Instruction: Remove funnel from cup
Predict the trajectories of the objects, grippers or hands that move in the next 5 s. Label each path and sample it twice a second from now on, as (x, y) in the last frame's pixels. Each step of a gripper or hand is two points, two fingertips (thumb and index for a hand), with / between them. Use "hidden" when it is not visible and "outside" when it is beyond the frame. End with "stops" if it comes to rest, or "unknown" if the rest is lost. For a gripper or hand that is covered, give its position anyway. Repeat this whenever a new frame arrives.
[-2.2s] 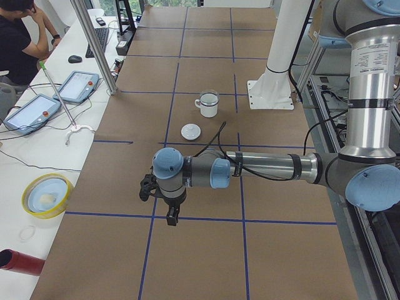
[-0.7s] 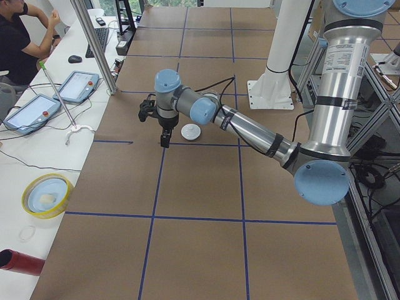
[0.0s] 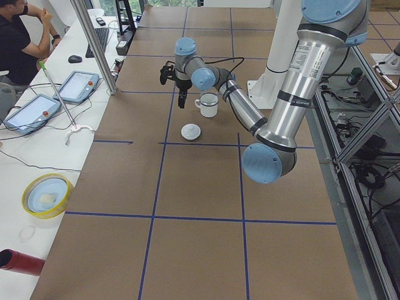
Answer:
clear glass funnel: (209, 98) (209, 98) (209, 98) (209, 98) (209, 98) (210, 97) (209, 93) (201, 87) (187, 85) (167, 89) (155, 101)
human hand on the left: (42, 14)/(44, 7) (34, 13)/(36, 6) (30, 12)/(31, 7) (33, 14)/(33, 9) (35, 15)/(34, 10) (35, 15)/(34, 10) (33, 14)/(33, 8) (31, 12)/(31, 7) (29, 12)/(29, 5) (27, 11)/(27, 4) (34, 13)/(32, 7)
robot's left gripper: (183, 107)/(186, 93) (200, 92)/(201, 80) (206, 92)/(207, 81) (210, 96)/(211, 87) (210, 97)/(211, 89) (210, 94)/(211, 92) (212, 88)/(212, 87) (204, 80)/(204, 79) (183, 75)/(183, 75) (161, 79)/(161, 78) (148, 94)/(148, 93)

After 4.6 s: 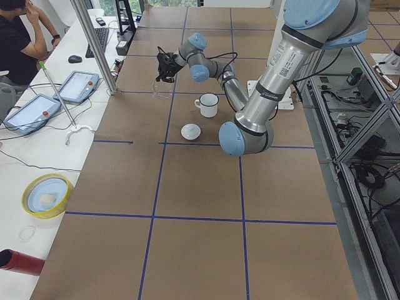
clear glass funnel: (162, 89) (153, 104) (153, 109) (154, 112) (155, 115) stops
human hand on the left: (27, 11)/(27, 4) (36, 13)/(34, 8) stops
robot's left gripper: (158, 82)/(157, 81) (147, 97)/(147, 96) (149, 104)/(149, 104) (150, 108)/(150, 107) (154, 114)/(149, 106) (158, 111)/(151, 97) (166, 108)/(162, 92) (175, 113)/(173, 98) (179, 120)/(181, 106) (182, 128)/(184, 116) (185, 132)/(187, 119)

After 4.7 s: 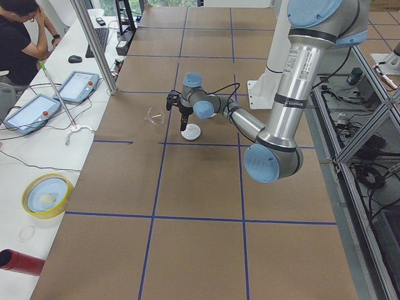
round white lid: (191, 131) (191, 131) (191, 131) (191, 128) (192, 125) (194, 114) (198, 99) (201, 97) (204, 96) stops
robot's left gripper: (183, 131)/(185, 118) (188, 132)/(189, 120) (189, 132)/(190, 123) (189, 131)/(190, 126) (189, 127)/(190, 122) (193, 113)/(193, 108) (197, 96)/(197, 92) (204, 92)/(203, 88) (204, 93)/(204, 89) stops

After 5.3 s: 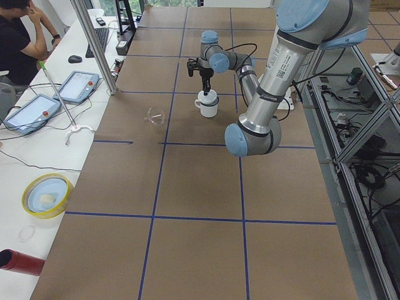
robot's left gripper: (206, 95)/(205, 91) (207, 96)/(206, 92) (208, 96)/(207, 92) (208, 96)/(208, 92) (208, 96)/(208, 92) (208, 97)/(207, 93) (209, 98)/(207, 91) (209, 98)/(207, 87) (200, 93)/(199, 81) (170, 97)/(175, 86) (140, 130)/(150, 118)

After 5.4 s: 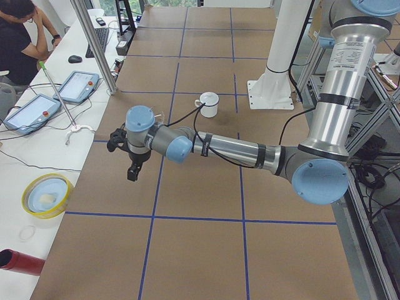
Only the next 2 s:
robot's left gripper: (135, 178)/(145, 160) (164, 217)/(168, 195) (174, 217)/(177, 195) (176, 221)/(180, 198) (176, 222)/(180, 199)

